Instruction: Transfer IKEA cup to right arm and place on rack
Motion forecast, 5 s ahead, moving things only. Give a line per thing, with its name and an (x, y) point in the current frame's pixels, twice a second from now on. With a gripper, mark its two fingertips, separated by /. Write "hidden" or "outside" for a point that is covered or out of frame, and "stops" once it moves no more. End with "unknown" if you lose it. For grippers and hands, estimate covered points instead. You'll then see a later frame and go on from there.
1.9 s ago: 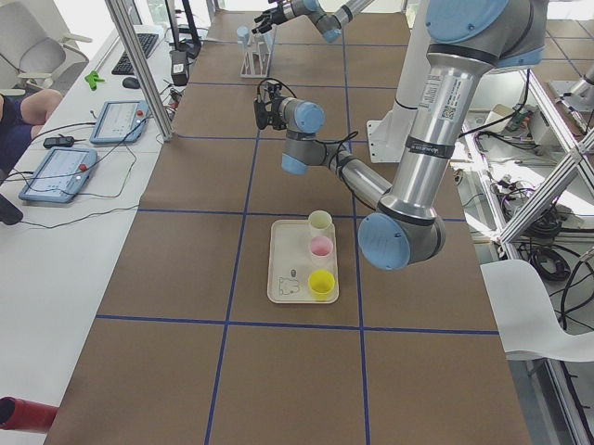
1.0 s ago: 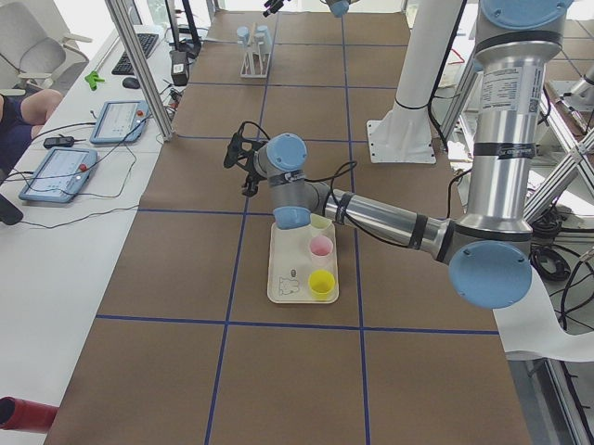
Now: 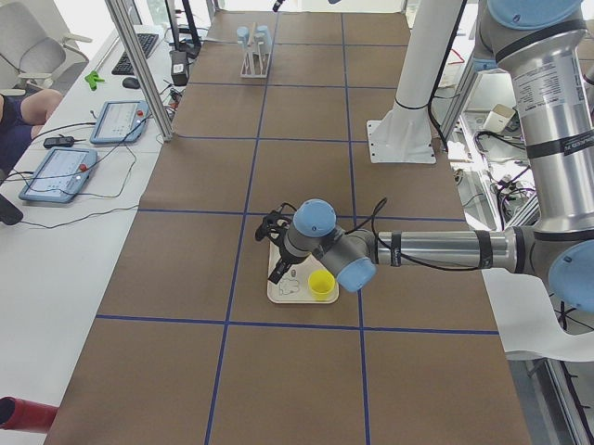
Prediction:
yellow cup: (321, 285) (321, 285) (321, 285) (321, 285) (321, 285) (321, 285) (318, 283) (299, 271) (281, 260) (258, 238) (226, 188)
robot's left gripper: (279, 283)/(297, 260) (285, 309)/(302, 285) (288, 311)/(305, 288) (292, 307)/(310, 285) (297, 306)/(314, 284) (301, 303)/(319, 282) (305, 301)/(318, 286) (317, 290)/(317, 289) (304, 279)/(304, 279) (253, 250)/(254, 249) (221, 193)/(221, 192)

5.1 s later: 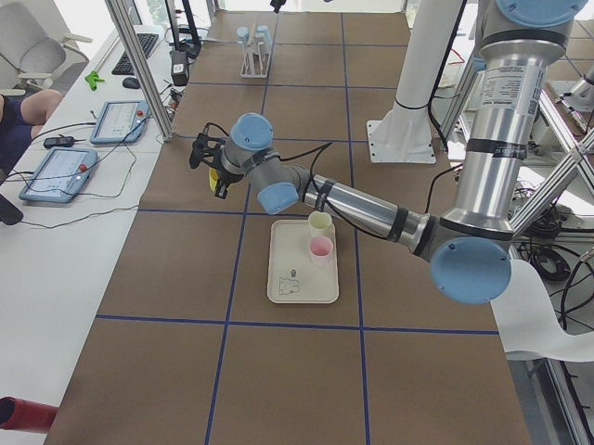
yellow cup: (220, 179) (224, 141) (229, 103) (237, 75) (244, 65) (251, 59) (257, 53) (263, 50) (269, 49) (273, 47) (274, 46)
robot's left gripper: (219, 183)/(219, 182) (224, 143)/(224, 142) (232, 112)/(231, 111) (242, 85)/(242, 84) (250, 74)/(250, 74) (260, 64)/(260, 64) (264, 61)/(263, 61) (268, 59)/(268, 58) (275, 58)/(274, 57) (280, 55)/(279, 54) (281, 54)/(280, 54)
robot's right gripper: (271, 6)/(274, 12) (262, 5)/(267, 14) (257, 16)/(263, 25) (261, 28)/(267, 42) (264, 30)/(270, 49) (268, 30)/(272, 52) stops

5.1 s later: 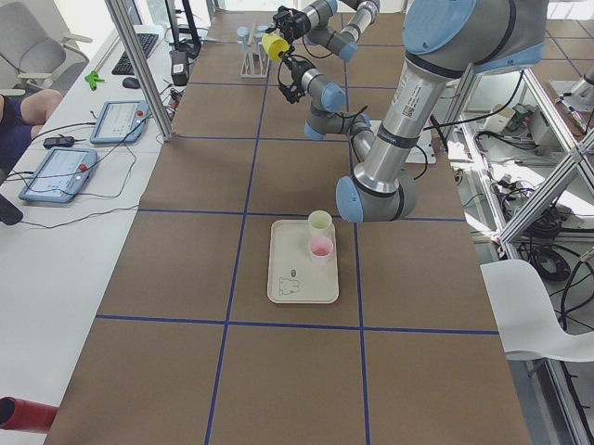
yellow cup: (275, 46) (276, 46) (277, 45) (265, 39) (252, 33) (244, 27) (241, 19) (239, 9) (239, 16) (240, 22) (241, 28)
robot's left gripper: (281, 55)/(281, 54) (282, 54)/(281, 54) (282, 55)/(282, 54) (289, 61)/(278, 46) (290, 60)/(281, 41) (282, 70)/(274, 47) (280, 81)/(274, 57) (283, 93)/(280, 66) stops
robot's right gripper: (266, 33)/(271, 56) (266, 34)/(271, 56) (266, 36)/(270, 53) (263, 34)/(266, 51) (245, 20)/(249, 36) (235, 19)/(238, 28) (232, 11)/(234, 11) (231, 10)/(233, 3) (233, 23)/(235, 15) (233, 28)/(234, 20) (233, 31)/(235, 23)

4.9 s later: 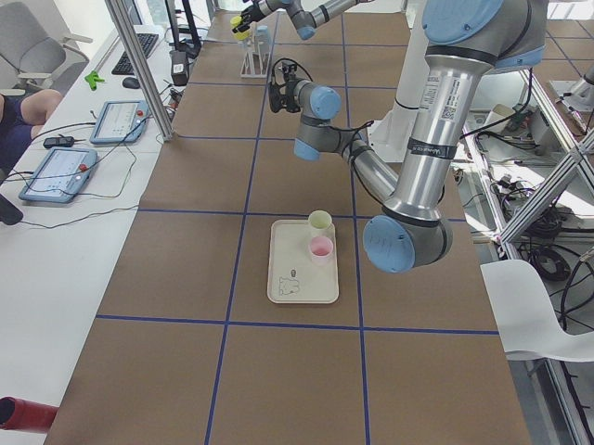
yellow cup: (240, 28) (242, 30) (243, 32) (244, 34) (244, 37) (243, 39) stops
robot's left gripper: (283, 97)/(281, 70) (283, 98)/(281, 70) (284, 97)/(281, 70) (284, 96)/(282, 69) (284, 97)/(282, 70) (284, 97)/(282, 70) (280, 101)/(278, 74) (269, 126)/(272, 99) (269, 175)/(277, 150) (277, 221)/(287, 197) (287, 250)/(297, 226)
robot's right gripper: (233, 30)/(234, 22) (236, 37)/(237, 29) (237, 39)/(239, 31) (238, 35)/(240, 27) (238, 33)/(240, 24) (238, 31)/(240, 20) (237, 21)/(238, 12) (246, 16)/(246, 8) (255, 14)/(256, 11) (258, 13)/(260, 13) (258, 14)/(260, 14)

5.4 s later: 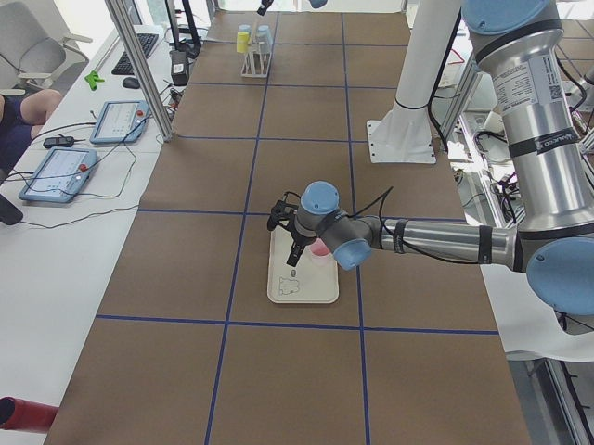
pink cup: (321, 250) (321, 250) (321, 250) (319, 250) (300, 242) (280, 234) (259, 194) (237, 144) (228, 110) (234, 96) (241, 82)
robot's left gripper: (292, 262)/(303, 238) (301, 265)/(311, 241) (307, 269)/(318, 246) (312, 266)/(319, 249) (310, 257)/(310, 256) (279, 242)/(279, 242) (233, 200)/(233, 200) (224, 150)/(224, 149) (236, 107)/(236, 106) (240, 90)/(240, 90) (253, 82)/(253, 81)
robot's right gripper: (258, 14)/(260, 15) (259, 15)/(261, 15) (259, 15)/(261, 16) (260, 15)/(262, 16) (260, 15)/(262, 16) (261, 15)/(262, 16) (260, 18)/(262, 21) (258, 25)/(261, 30) (251, 30)/(257, 40) (253, 30)/(259, 45) (259, 35)/(264, 51)

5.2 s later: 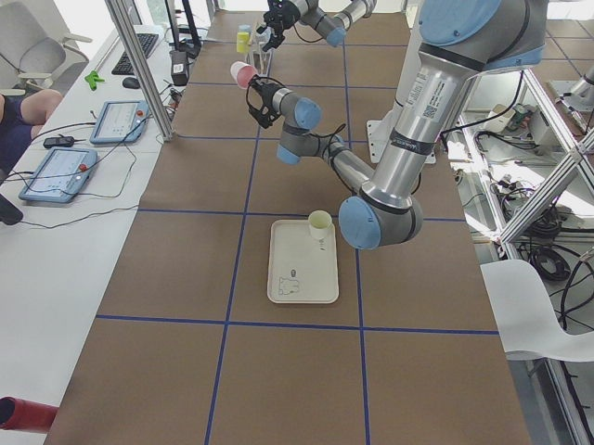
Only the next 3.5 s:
pink cup: (244, 75) (253, 65) (261, 55) (267, 52) (270, 51) (272, 51) stops
robot's left gripper: (259, 74)/(259, 74) (268, 66)/(267, 66) (269, 62)/(269, 62) (275, 60)/(274, 60) (276, 59)/(276, 58) (280, 57)/(280, 57) stops

